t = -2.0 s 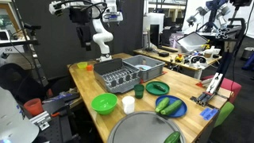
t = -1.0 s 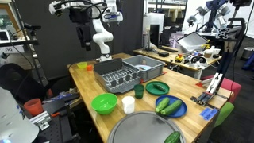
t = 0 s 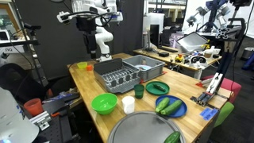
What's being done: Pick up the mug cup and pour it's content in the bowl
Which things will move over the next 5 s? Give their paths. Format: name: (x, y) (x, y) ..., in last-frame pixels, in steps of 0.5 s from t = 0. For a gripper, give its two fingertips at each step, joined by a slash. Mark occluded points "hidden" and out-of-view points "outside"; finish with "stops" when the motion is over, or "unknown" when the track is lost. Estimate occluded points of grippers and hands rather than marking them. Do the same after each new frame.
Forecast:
gripper: (95, 58)/(90, 54) (99, 75)/(100, 67) (99, 75)/(100, 67) (101, 80)/(105, 70) (111, 95)/(120, 83) (113, 94)/(123, 83) (114, 100)/(127, 90) (115, 107)/(131, 102) (116, 107)/(132, 102) (117, 109)/(133, 107) (117, 111)/(133, 110)

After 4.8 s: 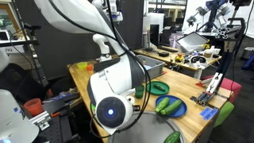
white mug: (128, 105) (128, 105) (128, 105) (128, 105) (128, 105) (129, 105) (131, 105) (127, 110) (122, 111) (117, 110) (116, 106)
gripper: (118, 111)/(133, 109) (117, 108)/(133, 108) (118, 108)/(133, 108) (122, 109)/(130, 109) (125, 108)/(127, 108) (127, 109)/(129, 109) (129, 109)/(130, 109) (126, 112)/(128, 111) (118, 113)/(119, 112) (117, 109)/(118, 108) (113, 105)/(115, 104)

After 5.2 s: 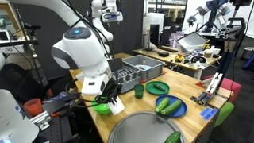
white mug: (115, 105) (116, 103) (117, 102) (120, 105) (123, 104) (120, 91) (115, 86) (109, 87) (103, 88) (100, 91) (96, 93)
gripper: (114, 104)/(115, 103) (116, 100)/(117, 99) (116, 100)/(117, 99) (120, 102)/(121, 101) (121, 102)/(122, 101) (123, 87)/(124, 85) (112, 80)/(113, 78) (105, 83)/(106, 82) (105, 83)/(106, 82) (101, 86)/(102, 86) (98, 85)/(99, 85)

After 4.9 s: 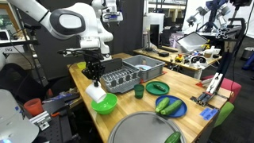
white mug: (96, 93) (97, 94) (99, 95) (100, 96) (101, 98) (101, 99) (100, 99) (100, 98) (102, 96) (105, 94) (106, 94)
gripper: (98, 86)/(99, 85) (100, 86)/(101, 86) (102, 87)/(103, 87) (103, 87)/(104, 87) (105, 91)/(106, 91) (105, 92)/(106, 92) (104, 90)/(105, 91) (104, 89)/(105, 90) (105, 87)/(106, 88) (107, 85)/(108, 86) (109, 86)/(110, 86)

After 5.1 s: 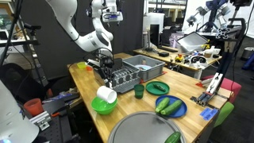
white mug: (107, 94) (107, 94) (106, 94) (105, 94) (105, 92) (104, 90) (106, 91) (110, 94) (112, 97) (110, 98) (111, 101)
gripper: (109, 86)/(110, 86) (109, 86)/(110, 87) (109, 86)/(110, 86) (107, 87)/(108, 87) (106, 85)/(107, 85) (105, 83)/(106, 83) (106, 83)/(108, 83) (112, 86)/(113, 87) (112, 89)/(114, 89) (110, 89)/(111, 89) (111, 94)/(112, 93)

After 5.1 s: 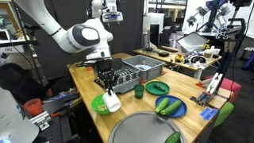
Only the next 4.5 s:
white mug: (112, 102) (112, 102) (117, 101) (122, 100) (130, 96) (138, 93) (137, 97) (137, 97) (135, 99) (133, 99)
gripper: (111, 94)/(113, 93) (111, 94)/(112, 93) (111, 94)/(112, 93) (116, 95)/(118, 94) (130, 92)/(131, 92) (137, 92)/(139, 92) (136, 96)/(137, 96) (136, 96)/(137, 96) (131, 103)/(135, 102) (128, 109)/(140, 108)

